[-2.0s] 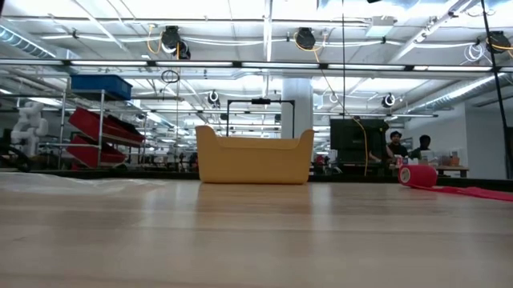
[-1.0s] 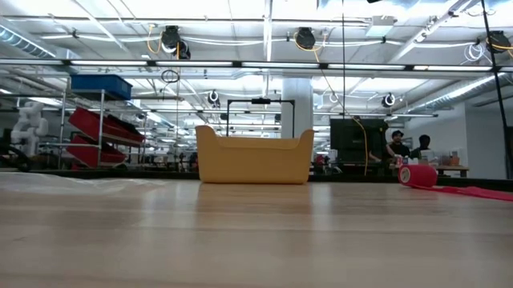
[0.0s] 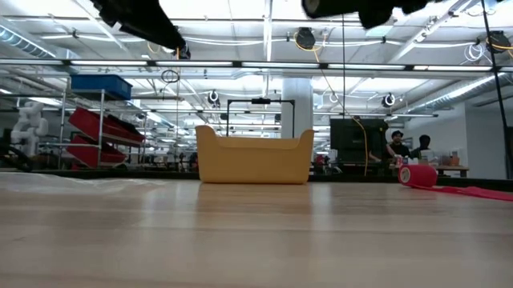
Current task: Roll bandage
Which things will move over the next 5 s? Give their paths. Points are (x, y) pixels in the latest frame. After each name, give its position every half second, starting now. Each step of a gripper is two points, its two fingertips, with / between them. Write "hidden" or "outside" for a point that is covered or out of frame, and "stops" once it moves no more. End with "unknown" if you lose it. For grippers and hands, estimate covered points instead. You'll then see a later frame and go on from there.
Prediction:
dark green bandage roll: (327, 2) (317, 50) (307, 98) (302, 133) (301, 161) (299, 172) stops
clear plastic zip bag: (68, 184) (68, 184) (68, 184) (68, 184) (68, 184) (68, 184) (68, 184) (68, 184) (70, 185) (76, 191) (80, 194)
robot's left gripper: (179, 43)/(185, 42) (182, 31)/(189, 29) (183, 31)/(189, 28) (203, 0)/outside outside outside (152, 91)/(157, 87) (119, 162)/(125, 166) (106, 186)/(110, 192) (92, 189)/(80, 187) (128, 141)/(118, 135)
robot's right gripper: (335, 1)/(334, 2) (302, 120)/(302, 120) (305, 113)/(305, 113) (305, 127)/(304, 127) (301, 155)/(297, 154) (301, 145)/(293, 141) (328, 44)/(313, 57) outside outside outside outside

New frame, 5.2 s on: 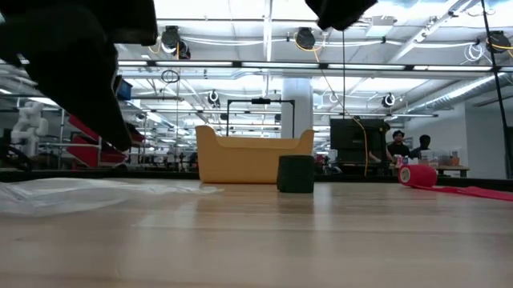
clear plastic zip bag: (80, 194) (80, 193) (80, 192) (83, 193) (96, 202) stops
robot's left gripper: (124, 141)/(123, 145) (113, 138)/(113, 140) (122, 176)/(119, 178) (126, 201)/(121, 207) (127, 130)/(101, 116) (133, 101)/(135, 106) (127, 129)/(130, 140) (109, 168)/(109, 185) (193, 144)/(206, 146) (211, 147)/(228, 150) (204, 160)/(224, 173)
robot's right gripper: (349, 2)/(328, 24) (319, 9)/(307, 24) (315, 52)/(302, 59) (308, 66)/(297, 71) (310, 71)/(301, 78) (331, 108)/(317, 112) (290, 171)/(276, 162) (269, 185)/(258, 172) (327, 192)/(311, 180) (403, 111)/(383, 110) (393, 78)/(374, 80)

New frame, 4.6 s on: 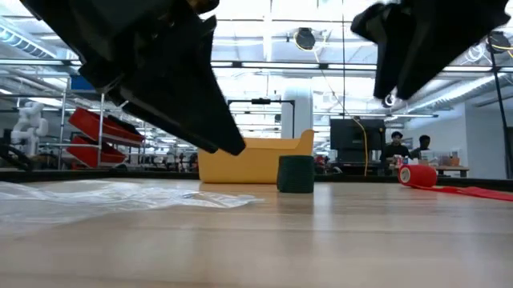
clear plastic zip bag: (96, 202) (96, 202) (95, 201) (92, 195) (88, 190) (95, 100) (102, 24) (104, 10) (104, 8) (110, 23) (117, 42)
robot's left gripper: (214, 144)/(234, 147) (201, 166)/(219, 180) (191, 186)/(203, 206) (176, 204)/(178, 212) (171, 195)/(171, 195) outside outside outside outside outside outside
robot's right gripper: (396, 94)/(377, 94) (393, 77)/(373, 80) (384, 69)/(365, 74) (383, 68)/(364, 72) (383, 68)/(363, 72) outside outside outside outside outside outside

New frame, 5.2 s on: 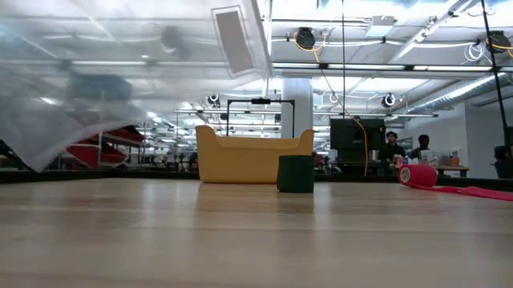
clear plastic zip bag: (120, 50) (128, 77) (132, 78) (131, 78) (129, 77) (129, 77) (132, 76) (132, 75) (130, 73) (128, 70) (120, 36)

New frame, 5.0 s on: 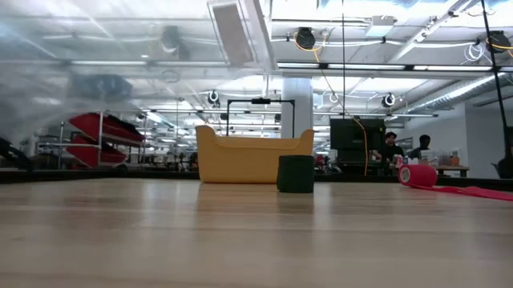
clear plastic zip bag: (120, 36) (103, 7) (81, 3) (89, 10) (109, 33) (111, 36) (109, 36) (104, 35) (104, 41) (104, 47) (108, 55)

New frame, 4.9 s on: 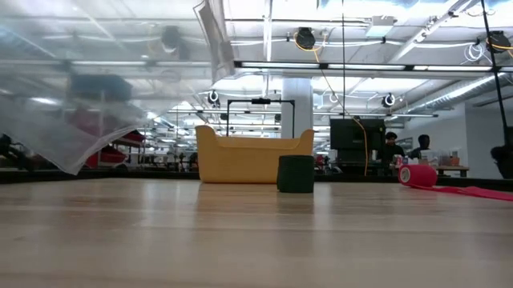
clear plastic zip bag: (104, 52) (124, 66) (135, 77) (154, 78) (181, 78) (210, 78) (217, 78) (230, 80) (246, 86) (259, 91) (296, 95)
robot's left gripper: outside outside outside outside outside outside outside outside outside outside/(252, 7) outside/(248, 0)

